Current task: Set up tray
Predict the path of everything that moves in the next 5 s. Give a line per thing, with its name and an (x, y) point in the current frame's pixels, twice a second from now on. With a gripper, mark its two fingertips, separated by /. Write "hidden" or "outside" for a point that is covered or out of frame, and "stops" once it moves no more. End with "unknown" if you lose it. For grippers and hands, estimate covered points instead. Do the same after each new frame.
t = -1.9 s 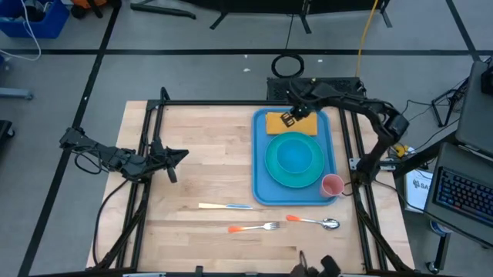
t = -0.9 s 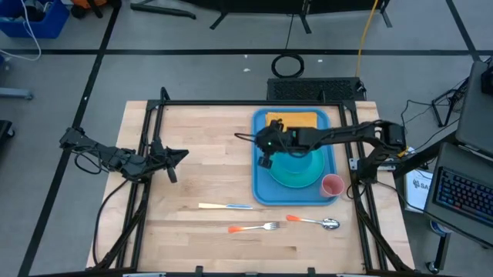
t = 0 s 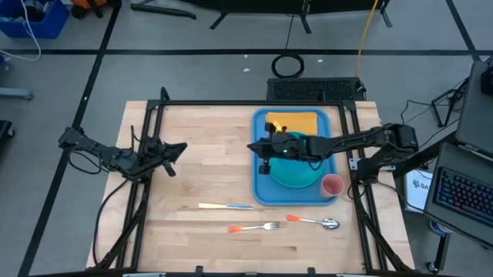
robot's left gripper: (187, 144)/(188, 145) (200, 150)/(200, 150) (219, 152)/(219, 152) (233, 171)/(233, 171) (241, 194)/(241, 194) (250, 210)/(250, 211) (250, 211)/(251, 217) (255, 217)/(256, 224) (251, 218)/(253, 225) (254, 218)/(255, 225) (259, 221)/(260, 228)
robot's right gripper: (247, 146)/(247, 146) (257, 143)/(257, 143) (258, 136)/(258, 136) (271, 103)/(271, 103) (272, 102)/(272, 102) (279, 96)/(279, 96) (280, 97)/(280, 97) (280, 97)/(280, 97) (280, 98)/(280, 98) stops

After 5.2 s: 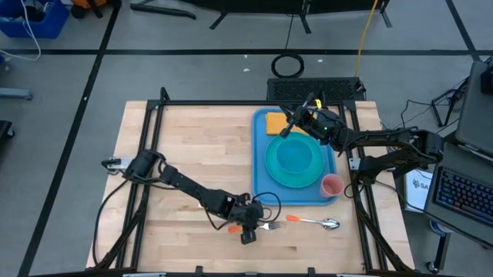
fork with orange handle: (253, 227) (253, 227) (253, 227) (253, 226) (251, 225) (245, 225) (237, 219) (230, 205) (227, 186) (224, 167) (225, 150)
robot's left gripper: (258, 219)/(259, 226) (257, 222)/(259, 229) (258, 219)/(259, 227) (257, 223)/(258, 227) (257, 225)/(257, 226) (251, 222)/(252, 223) (245, 214)/(245, 214) (242, 202)/(242, 203) (236, 184)/(236, 185) (229, 163)/(230, 163) (224, 144)/(224, 144)

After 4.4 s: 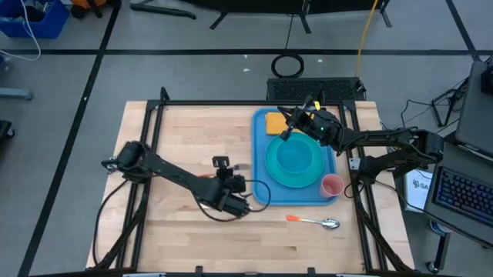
fork with orange handle: (224, 171) (225, 153) (226, 135) (227, 118) (230, 109) (234, 103) (245, 101) (260, 101) (267, 102) stops
robot's left gripper: (231, 168)/(231, 168) (223, 147)/(223, 147) (231, 133)/(231, 134) (239, 114)/(239, 115) (242, 106)/(242, 107) (245, 102)/(245, 103) (258, 98)/(258, 99) (270, 101)/(270, 101) (276, 103)/(276, 103) stops
robot's right gripper: (278, 106)/(278, 106) (278, 108)/(278, 108) (278, 108)/(278, 108) (278, 107)/(278, 107) (278, 106)/(278, 106) (278, 104)/(278, 104) (278, 104)/(278, 104) (278, 105)/(278, 105) (278, 104)/(278, 104) (278, 103)/(278, 103) (288, 97)/(288, 97)

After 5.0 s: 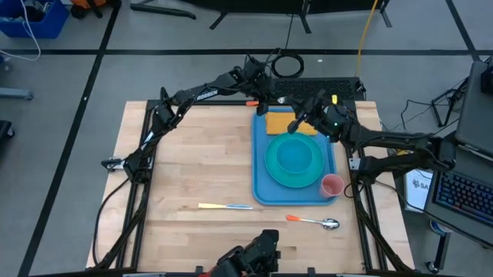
fork with orange handle: (269, 102) (269, 101) (270, 100) (271, 100) (273, 102) (273, 101) (273, 101) (273, 102) (275, 103) (278, 105) (280, 110)
robot's right gripper: (288, 97)/(288, 97) (294, 97)/(297, 95) (299, 95)/(304, 93) (298, 98)/(302, 97) (296, 97)/(299, 97) (294, 97)/(296, 97) (294, 98)/(295, 98) (295, 98)/(295, 98) (297, 98)/(297, 98) (301, 101)/(301, 101) (303, 104)/(303, 104)

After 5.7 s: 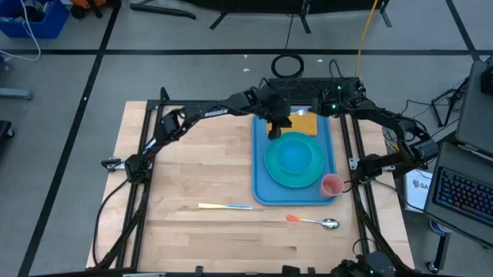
robot's right gripper: (309, 108)/(309, 108) (310, 114)/(310, 114) (308, 112)/(308, 112) (308, 109)/(308, 109) (312, 110)/(312, 110) (314, 113)/(314, 113) (314, 113)/(314, 113) (311, 113)/(314, 114) (310, 112)/(315, 114) (309, 102)/(314, 103) (309, 91)/(313, 89)

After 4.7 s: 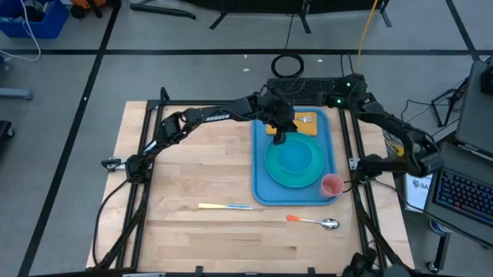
robot's left gripper: (297, 128)/(296, 131) (288, 122)/(288, 125) (279, 135)/(279, 138) (279, 176)/(278, 179) (288, 191)/(288, 195) (296, 195)/(295, 199) (296, 201)/(295, 204) (303, 209)/(302, 213) (307, 218)/(306, 223) (309, 214)/(307, 223) (310, 216)/(308, 224)
robot's right gripper: (311, 94)/(316, 94) (303, 97)/(307, 93) (293, 115)/(296, 109) (304, 130)/(304, 123) (304, 141)/(303, 134) (313, 145)/(309, 137) (313, 145)/(309, 137) (313, 148)/(309, 141) (313, 156)/(308, 148) stops

